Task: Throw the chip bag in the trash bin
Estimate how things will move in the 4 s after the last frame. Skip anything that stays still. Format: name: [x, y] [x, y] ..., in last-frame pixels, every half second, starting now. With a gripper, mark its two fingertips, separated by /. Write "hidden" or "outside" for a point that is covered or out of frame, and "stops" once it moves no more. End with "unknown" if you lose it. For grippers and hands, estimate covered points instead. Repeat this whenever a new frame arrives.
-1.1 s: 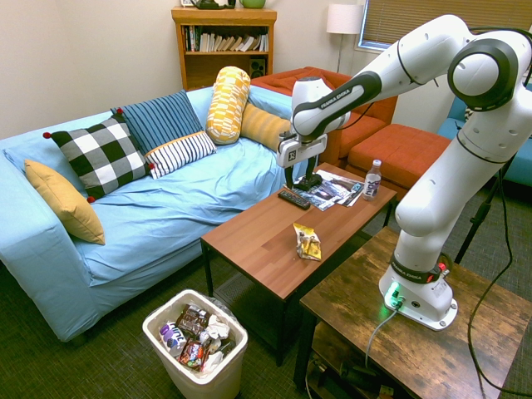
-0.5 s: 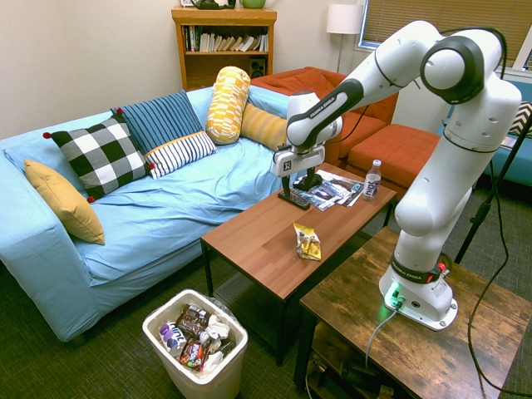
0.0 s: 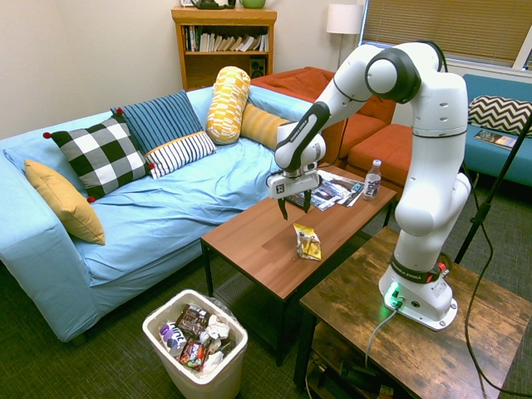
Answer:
yellow chip bag: [308, 243] [308, 243] [308, 243] [308, 243] [307, 243] [302, 242] [278, 240] [242, 269] [214, 284]
robot gripper: [286, 219]/[306, 212] [289, 231]/[309, 224] [292, 238]/[311, 230] [292, 240]/[309, 233] [294, 239]/[305, 234] [293, 234]/[296, 232] [272, 229]/[274, 227] [234, 255]/[238, 253] [206, 270]/[209, 269]

